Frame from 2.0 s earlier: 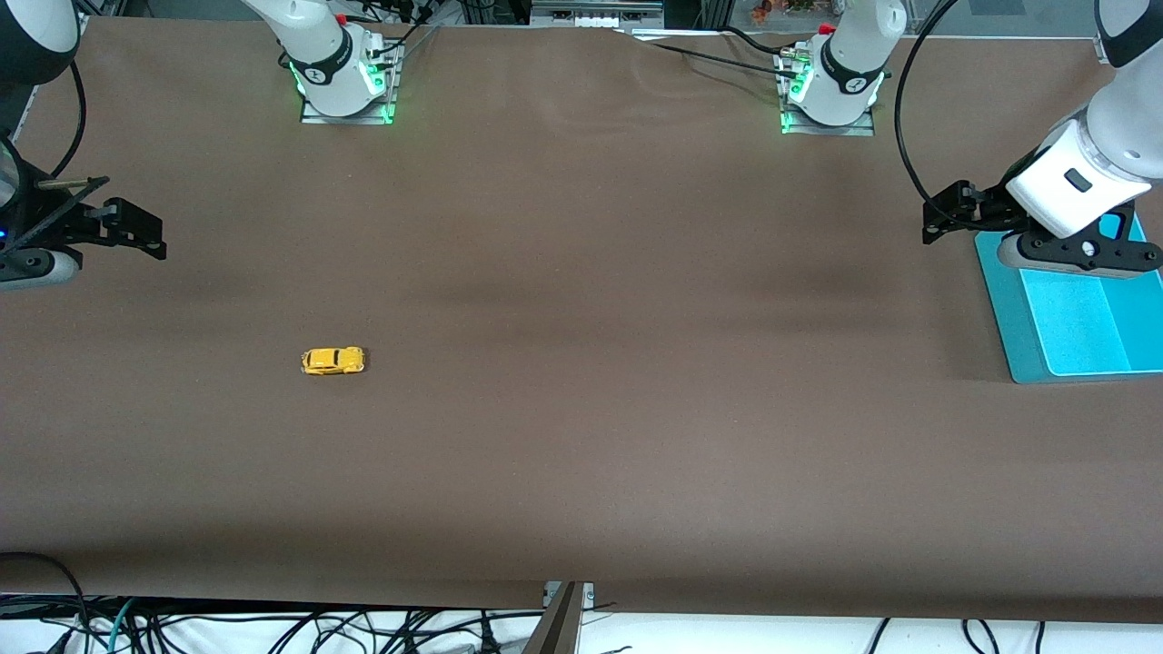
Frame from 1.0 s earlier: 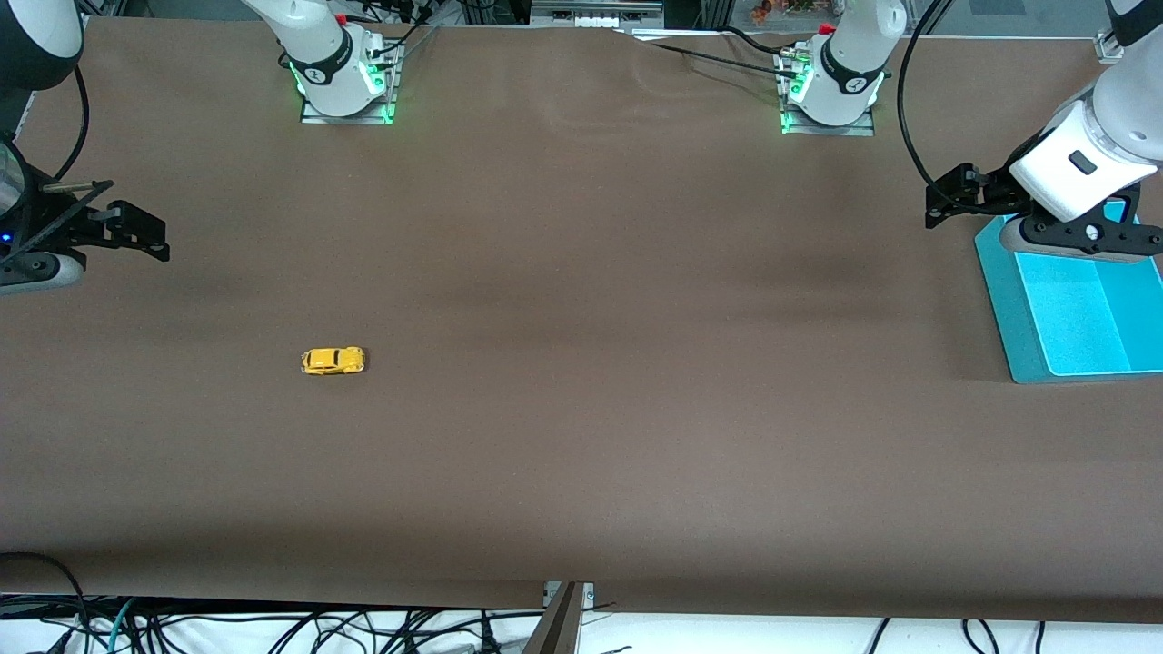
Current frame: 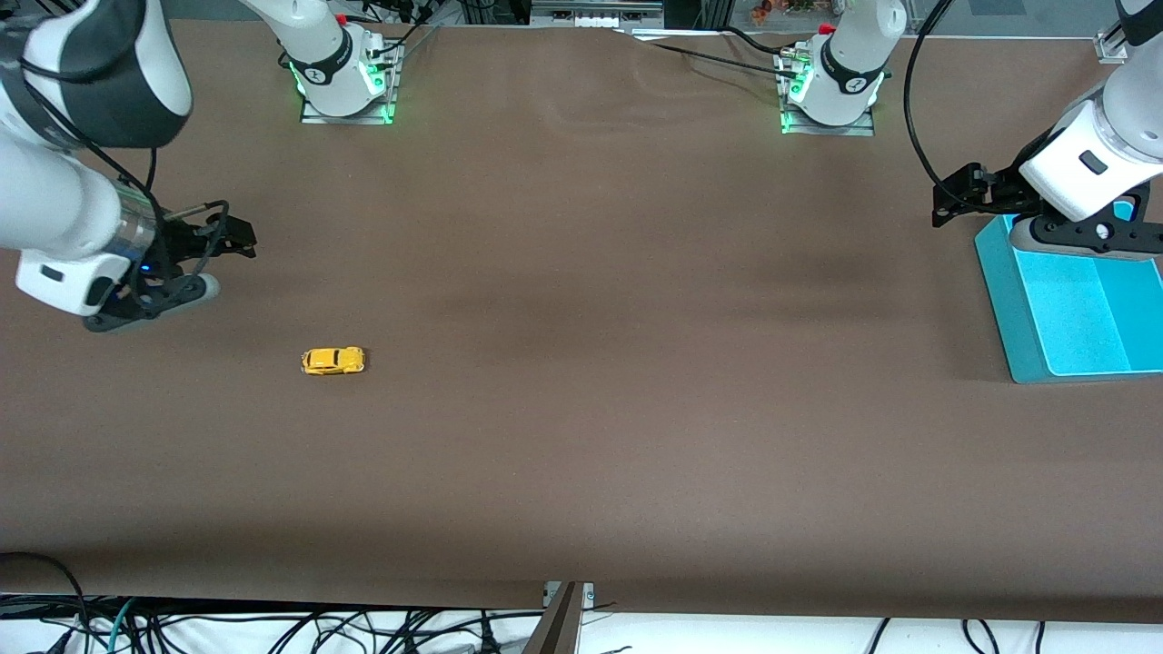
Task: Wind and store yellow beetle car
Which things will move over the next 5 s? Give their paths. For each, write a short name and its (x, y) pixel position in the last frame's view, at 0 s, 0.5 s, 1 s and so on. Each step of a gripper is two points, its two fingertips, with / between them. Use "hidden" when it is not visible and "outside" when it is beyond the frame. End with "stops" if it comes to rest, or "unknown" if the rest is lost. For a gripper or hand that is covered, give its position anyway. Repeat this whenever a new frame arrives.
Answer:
yellow beetle toy car: (334, 362) (334, 362) (334, 362) (334, 362) (334, 362) (334, 362) (331, 362) (315, 362) (309, 362) (303, 362) (367, 362)
robot's right gripper: (183, 274)/(247, 251) (229, 335)/(267, 288) (282, 368)/(304, 320) (313, 373)/(323, 328) (320, 381)/(326, 338) (324, 378)/(327, 347) (325, 373)/(327, 352) (285, 374)/(288, 353) (244, 375)/(247, 354) (256, 377)/(260, 346) (251, 389)/(256, 344)

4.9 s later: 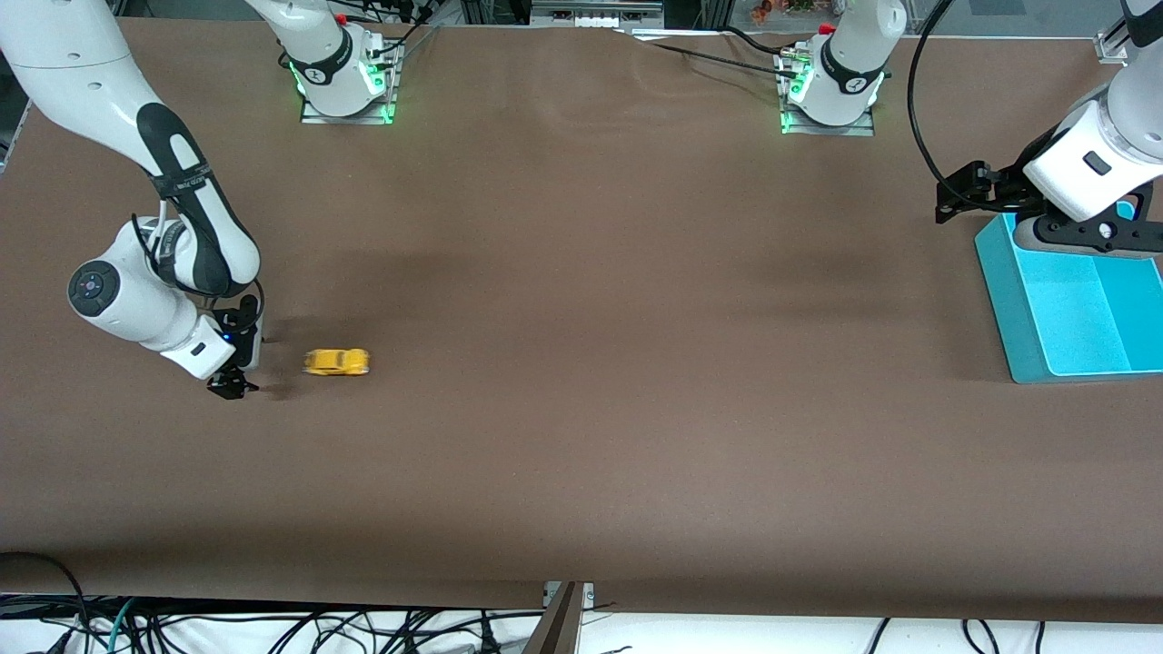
yellow beetle toy car: (336, 362) (566, 361) (782, 360) (922, 356) (943, 356) (964, 356) (976, 356) (976, 356) (976, 356) (976, 351) (977, 340)
robot's left gripper: (939, 219)/(1013, 226) (939, 219)/(1013, 226) (942, 217)/(1015, 223) (943, 219)/(1016, 225) (934, 250)/(1001, 259) (971, 268)/(1028, 299) (1002, 298)/(1041, 345) (981, 326)/(1005, 373) (974, 335)/(996, 380) (963, 339)/(981, 379) (960, 352)/(969, 374)
robot's right gripper: (252, 388)/(257, 343) (257, 394)/(265, 349) (264, 395)/(286, 349) (281, 384)/(314, 341) (276, 364)/(322, 337) (221, 339)/(280, 321) (164, 306)/(229, 289) (59, 272)/(135, 263) (59, 243)/(136, 233) stops

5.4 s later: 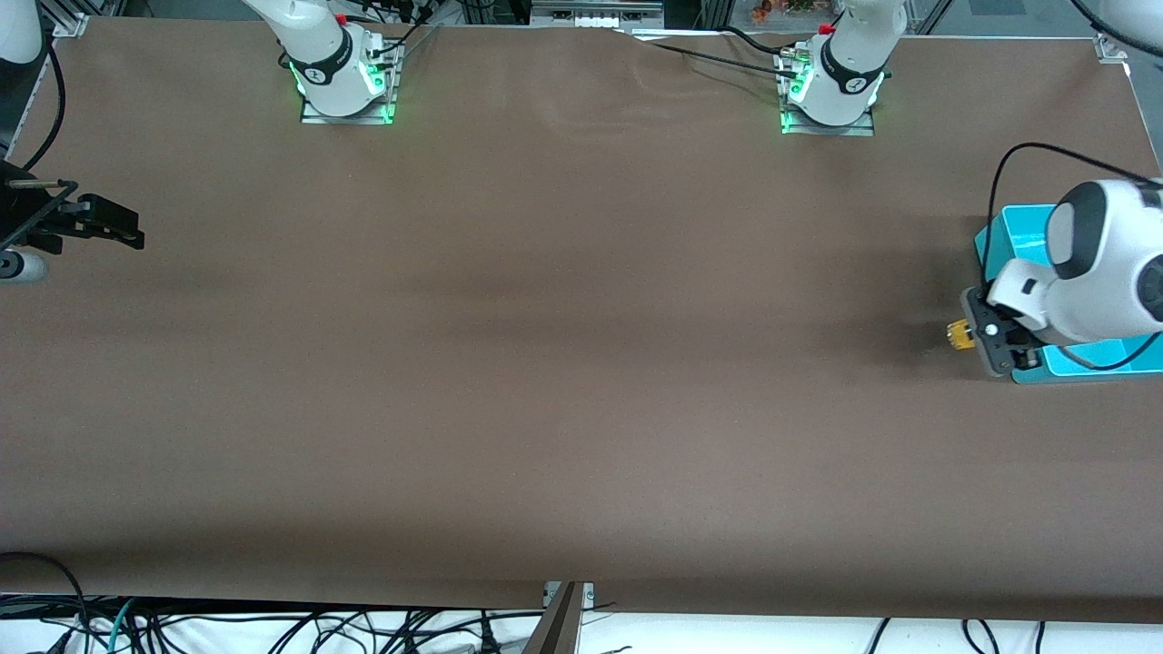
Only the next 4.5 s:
yellow beetle toy car: (978, 332) (1041, 301) (1048, 296) stops
robot's left gripper: (976, 320)/(985, 345) (1083, 277)/(1090, 302) (1063, 282)/(1071, 304) (1056, 284)/(1071, 322) (1111, 260)/(1127, 317) (1031, 259)/(1069, 315) (970, 247)/(1035, 284) (970, 238)/(1044, 242) (963, 234)/(1032, 233) (957, 234)/(1025, 233)

